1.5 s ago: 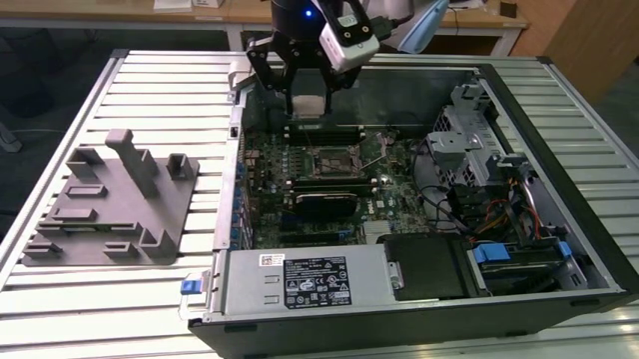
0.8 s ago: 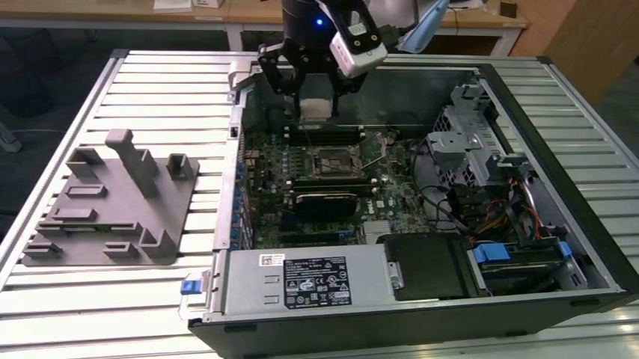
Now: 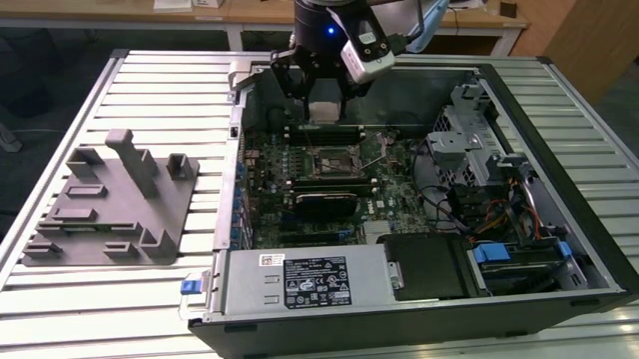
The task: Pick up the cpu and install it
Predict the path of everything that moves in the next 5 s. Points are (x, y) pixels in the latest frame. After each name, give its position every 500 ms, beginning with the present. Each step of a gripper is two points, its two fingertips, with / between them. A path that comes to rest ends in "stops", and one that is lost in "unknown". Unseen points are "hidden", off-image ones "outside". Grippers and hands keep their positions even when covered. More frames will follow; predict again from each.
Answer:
silver square CPU: (323, 112) (325, 114) (327, 117) (329, 119) (332, 122) (335, 126) (337, 128) stops
gripper: (339, 116)/(308, 116) (341, 117)/(311, 118) (341, 119)/(312, 120) (342, 122)/(314, 123) (345, 125)/(317, 126) (348, 129)/(320, 129) (350, 131)/(322, 132) stops

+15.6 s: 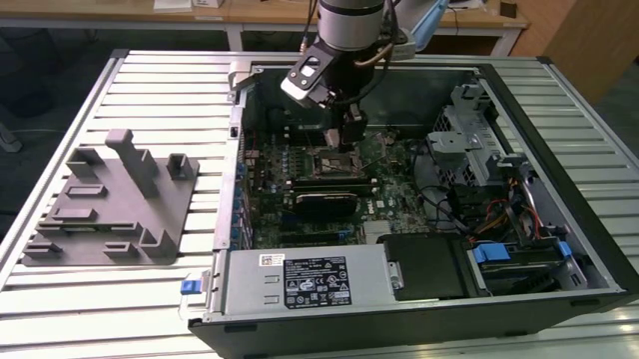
silver square CPU: (338, 137) (338, 137) (338, 138) (339, 140) (339, 142) (339, 145) (339, 147) stops
gripper: (344, 150)/(337, 131) (343, 151)/(338, 132) (343, 151)/(338, 132) (343, 154)/(338, 135) (344, 156)/(339, 137) (344, 158)/(340, 139) (344, 160)/(339, 141) stops

